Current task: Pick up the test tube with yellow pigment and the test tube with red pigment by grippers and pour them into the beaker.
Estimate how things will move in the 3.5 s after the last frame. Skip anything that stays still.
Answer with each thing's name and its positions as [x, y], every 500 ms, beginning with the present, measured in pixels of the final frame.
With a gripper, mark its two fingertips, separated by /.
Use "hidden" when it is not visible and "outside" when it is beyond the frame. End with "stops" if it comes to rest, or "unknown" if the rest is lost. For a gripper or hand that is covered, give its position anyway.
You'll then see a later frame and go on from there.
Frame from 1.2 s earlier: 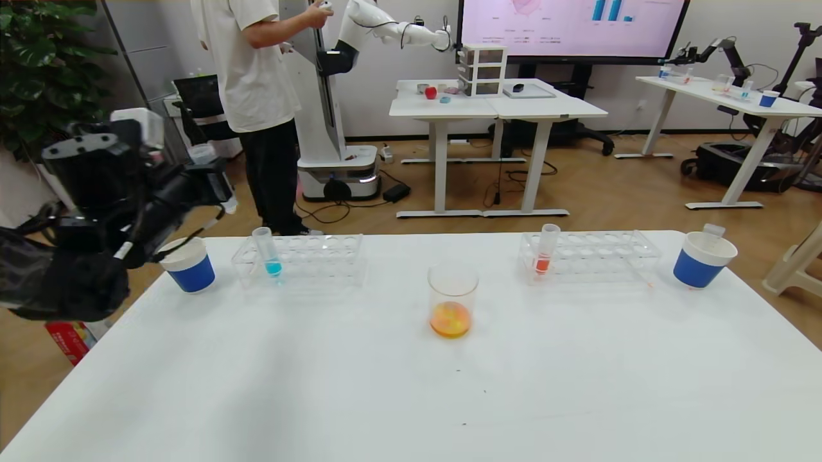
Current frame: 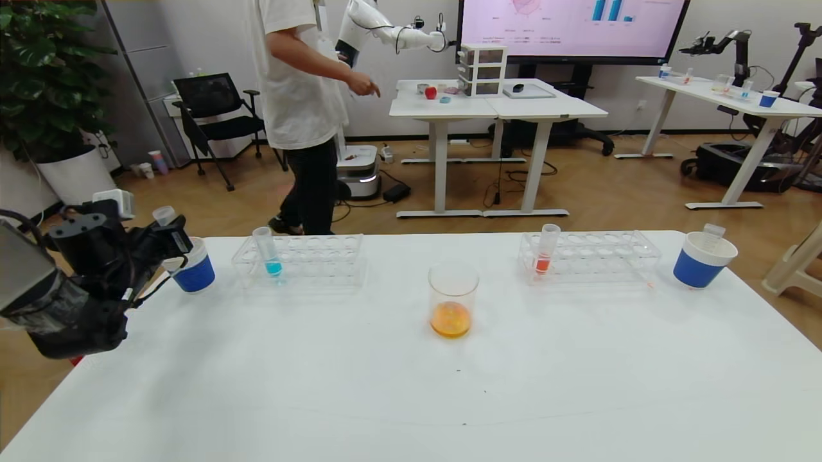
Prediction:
empty clear test tube: [179, 240] [183, 250] [187, 261] stops
robot's left gripper: [167, 220]/[181, 217] [172, 236]/[189, 232] [161, 215]/[215, 206] [236, 150]/[293, 145] [164, 66]/[249, 73] outside/[46, 83] outside outside

